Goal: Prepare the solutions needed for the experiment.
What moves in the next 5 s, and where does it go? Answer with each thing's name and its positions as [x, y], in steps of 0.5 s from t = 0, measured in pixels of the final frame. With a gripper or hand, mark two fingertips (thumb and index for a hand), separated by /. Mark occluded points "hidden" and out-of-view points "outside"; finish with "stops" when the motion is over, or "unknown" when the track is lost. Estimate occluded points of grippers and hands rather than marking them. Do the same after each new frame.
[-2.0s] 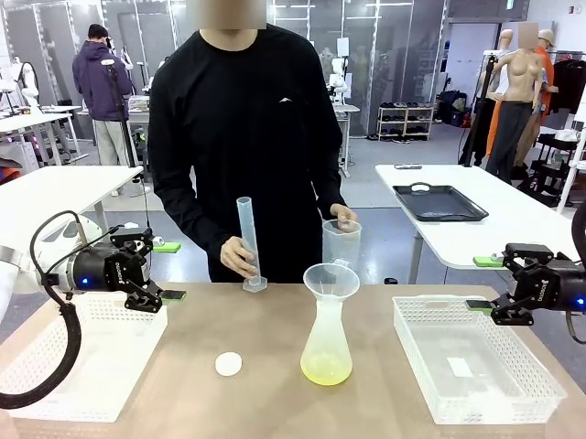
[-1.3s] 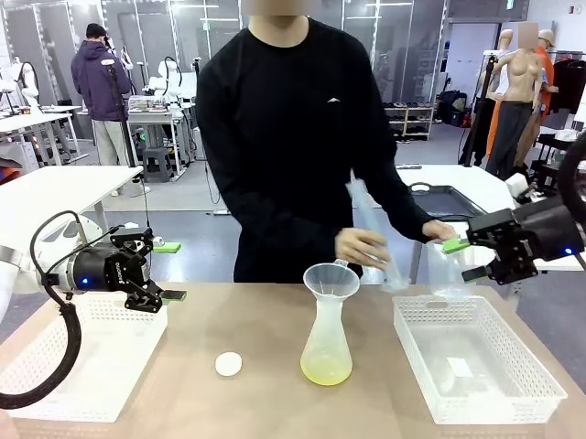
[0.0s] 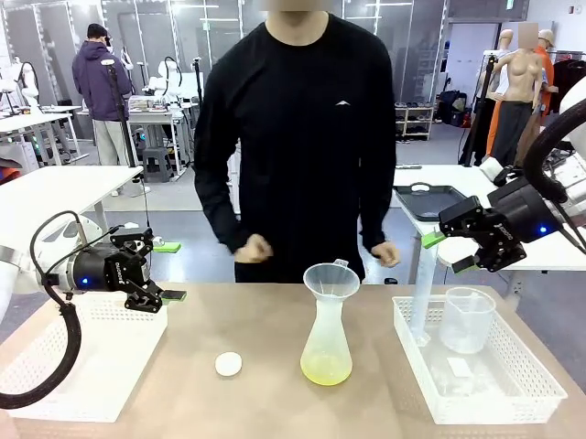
clear plastic funnel: [331, 290] [331, 290] [331, 290] [331, 290] [331, 290] [331, 290] [331, 289] [333, 286] [333, 266] [339, 243] [384, 250]
hand on the right: [382, 260]/[389, 265] [351, 273]/[355, 277] [337, 266]/[343, 272] [336, 266]/[342, 273] [343, 270]/[348, 277] [344, 271]/[349, 279] [343, 272]/[348, 279] [341, 272]/[346, 279] [340, 273]/[345, 280] [340, 276]/[347, 282] [338, 278]/[346, 283]
robot's right gripper: [452, 270]/[424, 244] [411, 275]/[381, 250] [380, 270]/[348, 246] [377, 279]/[343, 256] [363, 296]/[333, 277] [351, 295]/[337, 286] [344, 292]/[344, 292] [347, 292]/[345, 291] [349, 273]/[348, 273] [356, 248]/[355, 247] [396, 251]/[395, 250]

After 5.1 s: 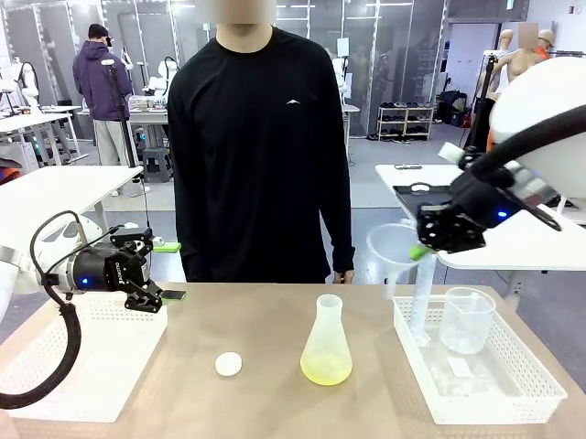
clear plastic funnel: [395, 252] [456, 279] [474, 314] [463, 351] [453, 368] stops
conical flask with yellow liquid: [327, 345] [327, 345] [327, 345] [328, 344] [318, 320] [298, 279] [297, 269] [301, 265] [300, 259] [294, 260] [284, 259]
white round cap: [228, 364] [228, 364] [228, 364] [228, 364] [228, 364] [228, 364] [228, 364] [228, 364] [250, 292] [273, 232] [285, 217]
hand on the left: outside outside outside outside outside outside outside [236, 300]/[231, 320] [256, 277]/[258, 296] [272, 221]/[279, 232] [279, 212]/[289, 209]
hand on the right: [337, 278]/[346, 284] [327, 273]/[335, 280] [317, 278]/[334, 290] [319, 295]/[347, 314] [313, 276]/[332, 297] [296, 237]/[307, 255] [288, 227]/[298, 243] [288, 226]/[302, 241] [286, 224]/[305, 232] [282, 227]/[296, 232] [279, 226]/[286, 231]
robot's right gripper: [412, 256]/[411, 256] [487, 276]/[486, 276] [496, 314]/[494, 314] [493, 340]/[483, 336] [502, 337]/[470, 323] [507, 338]/[468, 321] [507, 338]/[468, 321] [507, 338]/[468, 321] [479, 328]/[444, 310] [410, 298]/[394, 271] [399, 307]/[394, 273]

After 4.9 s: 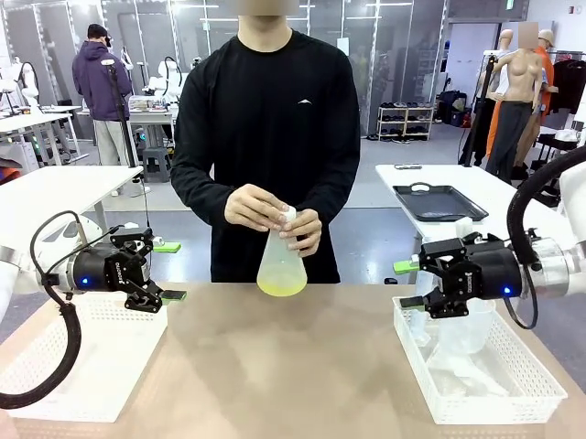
clear plastic beaker: [467, 320] [467, 320] [467, 320] [467, 320] [467, 320] [467, 320] [467, 320] [467, 320] [467, 320] [467, 320] [458, 312]
clear plastic funnel: [457, 368] [457, 368] [457, 368] [457, 368] [457, 368] [457, 368] [457, 368] [457, 368] [457, 368] [457, 368] [447, 358]
conical flask with yellow liquid: [282, 257] [293, 265] [291, 273] [287, 318] [275, 352] stops
white round cap: [284, 215] [292, 223] [293, 231] [287, 275] [277, 310] stops
white perforated basket: [474, 359] [474, 359] [474, 359] [474, 359] [474, 359] [474, 359] [474, 359] [474, 359] [474, 359] [474, 359] [462, 349]
hand on the left: [277, 210]/[287, 209] [284, 217]/[293, 210] [288, 225]/[298, 242] [286, 264]/[285, 288] [275, 293]/[272, 315] [249, 278]/[246, 286] [202, 277]/[199, 285] outside outside [412, 306]/[424, 328] [433, 327]/[447, 347]
hand on the right: [277, 225]/[284, 228] [285, 230]/[293, 242] [287, 240]/[304, 249] [305, 253]/[322, 270] [339, 260]/[344, 268] [336, 271]/[340, 277] [332, 272]/[333, 277] [337, 263]/[339, 270] [357, 258]/[363, 264] [378, 253]/[386, 259] [392, 255]/[405, 262]
robot's left gripper: [180, 252]/[186, 294] [180, 252]/[186, 294] [180, 252]/[186, 294] [180, 252]/[186, 294] [180, 252]/[186, 294] [180, 252]/[186, 294] [193, 253]/[204, 281] [200, 277]/[209, 289] [203, 273]/[214, 283] [225, 275]/[244, 261] [225, 274]/[243, 261]

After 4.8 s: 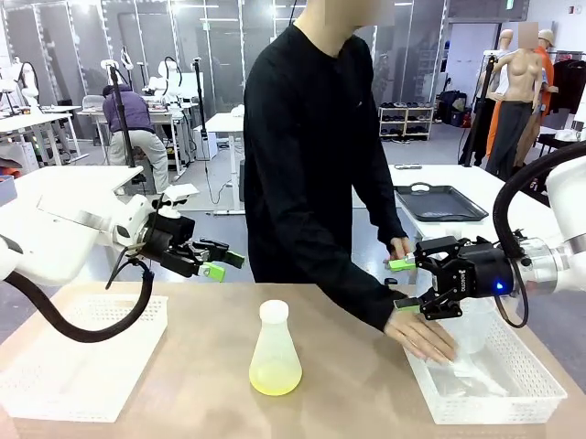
translucent graduated cylinder: [423, 292] [406, 275] [390, 253] [378, 207] [396, 182] [414, 169] [420, 174] stops
clear plastic beaker: [467, 320] [445, 300] [423, 274] [408, 225] [421, 197] [436, 182] [442, 188] stops
clear plastic funnel: [457, 368] [431, 344] [406, 312] [392, 247] [415, 214] [435, 195] [441, 200] stops
white perforated basket: [474, 359] [443, 335] [414, 304] [398, 242] [419, 212] [438, 193] [442, 199] stops
hand on the left: [439, 327]/[456, 348] [422, 327]/[433, 346] [405, 313]/[410, 329] [400, 244]/[398, 259] [428, 213]/[423, 226] [449, 193]/[444, 205] [454, 199]/[451, 210] [454, 200]/[451, 211] stops
hand on the right: [392, 255]/[404, 262] [393, 254]/[406, 262] [393, 246]/[404, 256] [385, 206]/[391, 217] [399, 183]/[406, 191] [416, 171]/[423, 177] [422, 177]/[430, 182] stops
robot's left gripper: [226, 277]/[245, 263] [228, 275]/[247, 260] [249, 289]/[273, 265] [247, 293]/[272, 269] [246, 295]/[273, 270] [246, 307]/[274, 283] [249, 325]/[280, 302] [254, 336]/[286, 313] [263, 341]/[296, 318] [270, 342]/[302, 319] [278, 338]/[301, 323]

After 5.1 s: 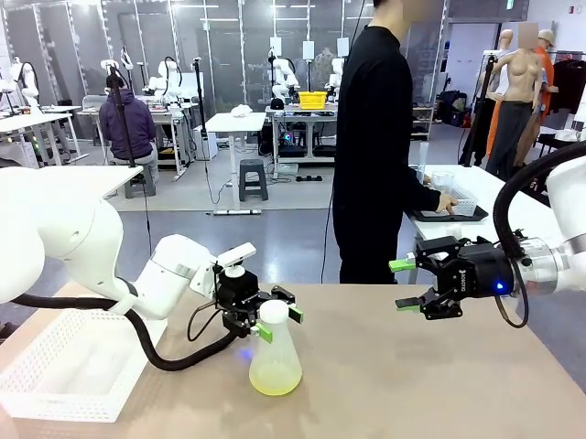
conical flask with yellow liquid: [275, 353] [274, 348] [272, 338] [270, 328] [258, 301] [210, 284] [141, 284] [108, 279] [88, 278] [89, 279] [94, 300]
white round cap: [274, 311] [269, 306] [271, 295] [273, 284] [259, 254] [207, 235] [129, 233] [90, 233] [67, 233] [68, 235] [80, 258]
robot's left gripper: [279, 337]/[300, 323] [288, 330]/[291, 328] [284, 331]/[292, 325] [287, 313]/[296, 308] [279, 280]/[289, 276] [226, 256]/[236, 252] [146, 258]/[157, 252] [103, 249]/[110, 242] [98, 250]/[104, 243] [99, 250]/[105, 243] [107, 271]/[114, 264]

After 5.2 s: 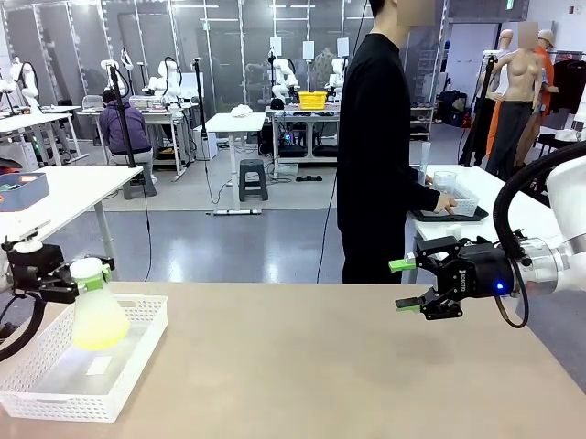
conical flask with yellow liquid: [97, 310] [101, 328] stops
white round cap: [86, 269] [91, 290] stops
robot's left gripper: [110, 285]/[117, 279] [113, 308]/[120, 301] [110, 309]/[117, 302] [102, 316]/[117, 301] [89, 324]/[119, 297] [84, 322]/[115, 294] [84, 323]/[115, 294] [84, 323]/[115, 294] [81, 321]/[113, 293] [42, 302]/[75, 275] [15, 273]/[58, 261]

